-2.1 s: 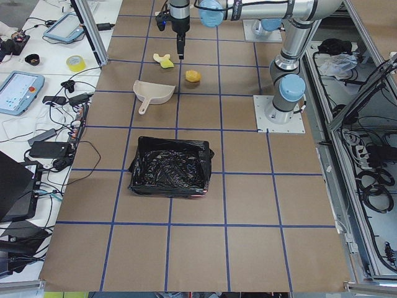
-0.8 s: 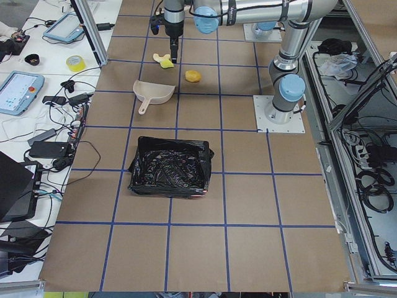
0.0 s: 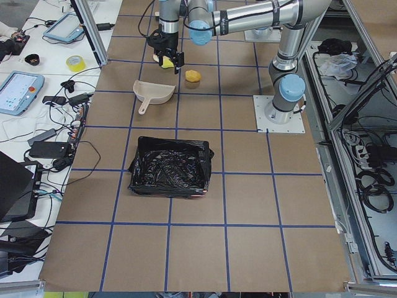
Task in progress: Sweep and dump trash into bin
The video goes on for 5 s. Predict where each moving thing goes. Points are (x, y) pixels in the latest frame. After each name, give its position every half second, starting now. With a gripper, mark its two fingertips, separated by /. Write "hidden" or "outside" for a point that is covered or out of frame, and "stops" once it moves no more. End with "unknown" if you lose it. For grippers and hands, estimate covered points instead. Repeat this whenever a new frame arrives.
beige dustpan: (153, 94) (153, 94) (153, 94) (153, 94) (153, 94) (153, 94) (153, 93) (153, 91) (153, 89) (156, 83) (157, 83)
beige hand brush: (170, 14) (170, 14) (170, 14) (170, 13) (168, 12) (166, 10) (167, 15) (169, 24) (171, 33) (171, 40) (168, 49)
robot's left gripper: (176, 74)/(162, 66) (162, 86)/(145, 82) (153, 97)/(137, 94) (153, 103)/(136, 100) (153, 106)/(137, 104) (154, 109)/(138, 107) (153, 109)/(140, 107) (148, 107)/(141, 106) (146, 100)/(140, 99) (150, 94)/(145, 94) (152, 96)/(146, 96)
robot's right gripper: (187, 6)/outside (189, 11)/(185, 4) (188, 13)/(183, 6) (188, 14)/(185, 9) (187, 13)/(186, 11) (184, 9)/(183, 7) (181, 15)/(181, 12) (186, 27)/(186, 24) (189, 37)/(189, 34) (190, 44)/(190, 41) (189, 55)/(190, 52)

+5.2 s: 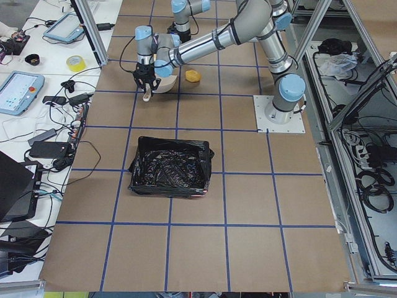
beige dustpan: (157, 83) (157, 83) (157, 83) (157, 83) (158, 79) (160, 81) (162, 84) (166, 88) (175, 93) (181, 97) (185, 98)
beige hand brush: (167, 52) (165, 64) (163, 71) (163, 65) (165, 56) (173, 49) (183, 44) (193, 43) (202, 57) (204, 61) (204, 65)
yellow sponge piece: hidden hidden hidden hidden hidden hidden hidden (164, 80) (174, 86) (181, 92) (185, 94)
robot's left gripper: (152, 97)/(146, 96) (151, 97)/(146, 96) (152, 97)/(146, 96) (152, 96)/(146, 96) (152, 92)/(147, 92) (154, 93)/(149, 92) (155, 99)/(149, 99) (162, 106)/(156, 106) (172, 109)/(166, 109) (182, 112)/(176, 112) (186, 113)/(180, 112)
robot's right gripper: (187, 60)/(188, 57) (181, 72)/(182, 70) (178, 75)/(179, 73) (177, 67)/(177, 64) (178, 59)/(178, 55) (188, 45)/(188, 42) (201, 41)/(202, 37) (214, 49)/(215, 46) (222, 64)/(223, 61) (225, 70)/(226, 67) (224, 72)/(226, 69)

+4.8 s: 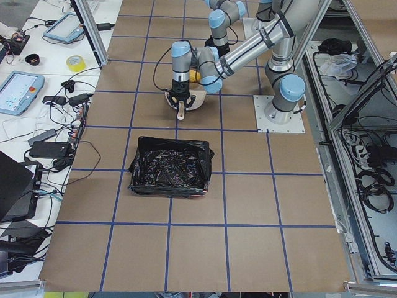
beige dustpan: (185, 100) (186, 96) (187, 92) (187, 92) (187, 92) (187, 92) (187, 91) (181, 89) (172, 88) (162, 86) (163, 103)
beige hand brush: (206, 63) (202, 67) (197, 70) (194, 75) (190, 80) (187, 77) (184, 65) (180, 49) (174, 30) (168, 11) (168, 8)
orange bread roll: (193, 76) (193, 76) (193, 78) (194, 83) (194, 88) (195, 89) (196, 86) (192, 84) (184, 83) (175, 82) (177, 99)
pale curved bread piece: hidden hidden (179, 87) (178, 88) (178, 88) (178, 88) (178, 86) (173, 85) (162, 85) (152, 84) hidden
robot's left gripper: (185, 114)/(179, 114) (187, 109)/(181, 109) (188, 106)/(182, 105) (188, 106)/(182, 105) (187, 106)/(181, 106) (188, 106)/(182, 106) (188, 106)/(182, 105) (187, 103)/(181, 103) (178, 100)/(171, 101) (166, 104)/(159, 105) (163, 124)/(155, 125)
robot's right gripper: (225, 71)/(226, 68) (222, 75)/(223, 72) (216, 83)/(217, 80) (213, 87)/(214, 84) (210, 88)/(211, 85) (209, 80)/(209, 77) (208, 70)/(208, 66) (202, 46)/(202, 43) (191, 19)/(191, 15) (185, 6)/(185, 3) (185, 9)/(184, 6)

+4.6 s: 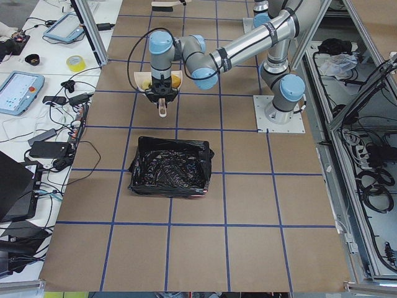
beige dustpan: (159, 86) (165, 111) (171, 135) (166, 147) (160, 159) (152, 159) (143, 150) (139, 149) (136, 148) (132, 128) (131, 105)
beige hand brush: (166, 6) (168, 8) (170, 11) stops
orange bread roll: (173, 81) (179, 106) (185, 131) (179, 145) (173, 160) (172, 161) (174, 153) (172, 152) stops
yellow sponge piece: hidden hidden hidden hidden hidden hidden (164, 154) (165, 166) (166, 178) stops
pale curved bread piece: (149, 84) hidden hidden hidden hidden (158, 161) (162, 156) (177, 161) (192, 166) stops
robot's left gripper: (165, 109)/(158, 109) (164, 132)/(156, 132) (166, 161)/(157, 159) (156, 183)/(148, 179) (141, 189)/(133, 184) (126, 179)/(119, 173) (118, 170)/(113, 163) (113, 168)/(108, 160) (107, 161)/(103, 152) (101, 141)/(97, 132) (106, 109)/(101, 102)
robot's right gripper: (184, 7)/(184, 4) (185, 9)/(185, 7) (187, 12)/(187, 10) (188, 14)/(188, 11) (187, 15)/(187, 10) (185, 13)/(186, 5) (180, 3)/outside outside outside outside outside

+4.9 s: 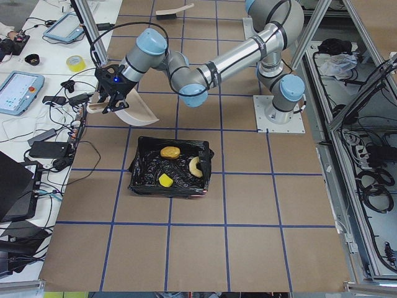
beige dustpan: (129, 107) (141, 94) (150, 86) (150, 91) stops
robot's left gripper: (104, 113)/(99, 106) (126, 95)/(120, 91) (142, 102)/(136, 101) (146, 110)/(140, 109) (147, 111)/(141, 110) (147, 109)/(141, 108) (145, 110)/(140, 109) (146, 110)/(140, 110) (148, 109)/(142, 109) (149, 109)/(140, 108) (151, 105)/(142, 104)

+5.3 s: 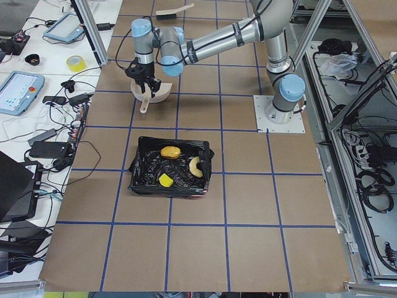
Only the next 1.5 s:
robot's left gripper: (153, 98)/(144, 94) (160, 86)/(151, 78) (174, 71)/(168, 61) (181, 53)/(181, 40)

